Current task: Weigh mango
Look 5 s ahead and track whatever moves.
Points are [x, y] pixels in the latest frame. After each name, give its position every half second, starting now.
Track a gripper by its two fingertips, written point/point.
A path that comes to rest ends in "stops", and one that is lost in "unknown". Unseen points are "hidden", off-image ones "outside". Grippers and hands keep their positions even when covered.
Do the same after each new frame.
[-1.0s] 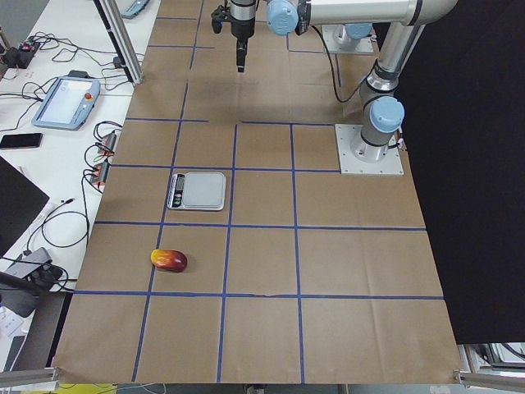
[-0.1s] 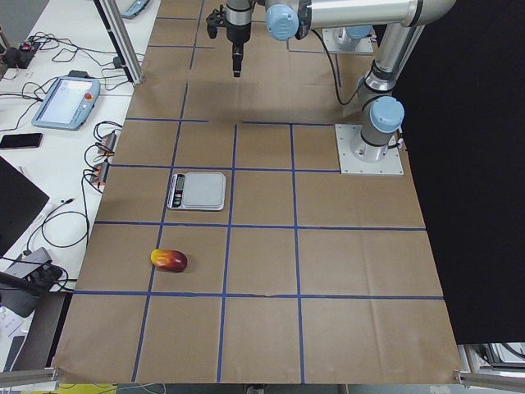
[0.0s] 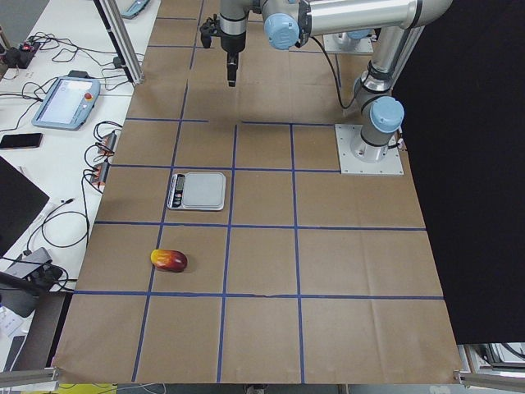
red and yellow mango: [169, 260] [169, 260] [169, 260] [169, 260] [169, 260] [169, 260] [169, 260] [170, 234] [170, 206] [175, 184] [191, 180]
black robot gripper: [232, 87]/[231, 80] [206, 147]/[205, 139] [178, 199]/[178, 192] [147, 245]/[152, 239] [145, 260]/[151, 251] [150, 267]/[157, 254] [155, 274]/[162, 257] [156, 249]/[163, 232] [156, 219]/[164, 203] [162, 197]/[169, 181] [182, 191]/[185, 176]

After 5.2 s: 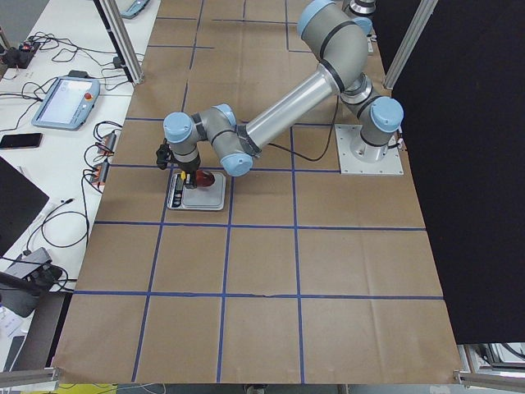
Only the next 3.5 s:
black robot gripper: [191, 188]/[192, 174] [200, 164]/[200, 152] [210, 141]/[209, 129] [222, 110]/[222, 100] [236, 75]/[237, 67] [238, 72]/[238, 64] stops

